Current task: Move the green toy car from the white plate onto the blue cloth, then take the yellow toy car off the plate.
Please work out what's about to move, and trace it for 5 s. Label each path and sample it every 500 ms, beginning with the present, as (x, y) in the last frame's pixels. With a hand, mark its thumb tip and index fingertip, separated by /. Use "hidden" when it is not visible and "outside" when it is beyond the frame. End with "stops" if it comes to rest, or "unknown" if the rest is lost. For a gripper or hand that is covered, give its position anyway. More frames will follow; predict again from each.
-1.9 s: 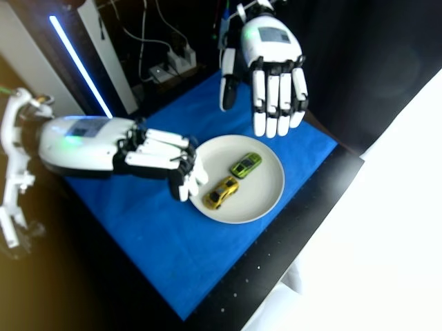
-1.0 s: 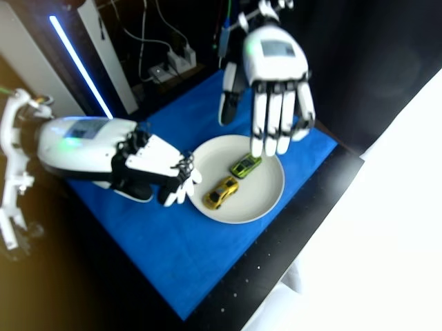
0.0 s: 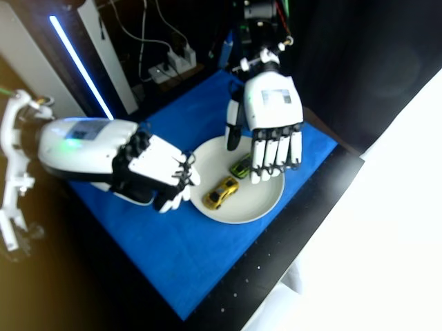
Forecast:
right robot hand: (231, 148)/(255, 181) (231, 153)/(251, 186) (233, 155)/(252, 187) (241, 160)/(253, 182) (245, 160)/(255, 178) (244, 153)/(257, 175) (242, 146)/(260, 173) (237, 152)/(253, 187) (239, 156)/(250, 187) (243, 161)/(252, 177) (241, 158)/(252, 173)

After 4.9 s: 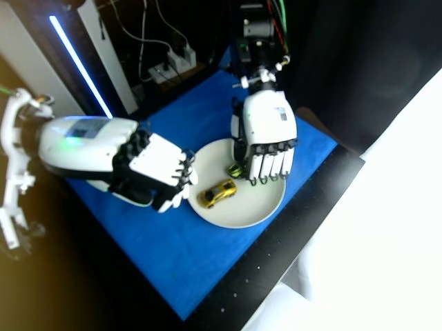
green toy car: (244, 168) (244, 150) (227, 115) (218, 115) (209, 115) (200, 115) stops
left robot hand: (149, 201)/(195, 182) (150, 199)/(195, 181) (147, 201)/(196, 184) (147, 200)/(195, 186) (146, 199)/(194, 187) (146, 198)/(193, 189) (170, 201)/(209, 192) (191, 205)/(225, 196) (205, 199)/(232, 194) (206, 196)/(235, 193) (205, 194)/(236, 193)
right robot hand: (241, 161)/(252, 177) (240, 143)/(251, 158) (222, 108)/(227, 122) (206, 97)/(221, 120) (189, 87)/(216, 118) (172, 76)/(211, 116) (205, 89)/(233, 112) (222, 92)/(234, 97) (222, 96)/(229, 98) stops

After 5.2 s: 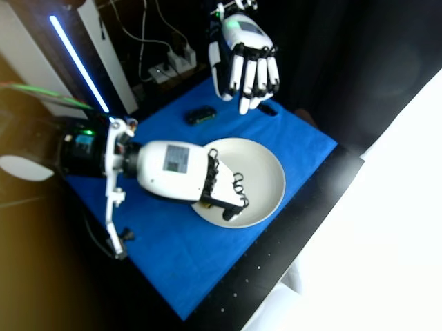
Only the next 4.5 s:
left robot hand: (204, 193)/(237, 192) (206, 193)/(236, 193) (208, 194)/(236, 193) (209, 194)/(235, 193) (213, 193)/(231, 195) (213, 194)/(233, 197) (208, 190)/(228, 193) (173, 171)/(199, 169) (140, 156)/(159, 155) (137, 159)/(153, 161)

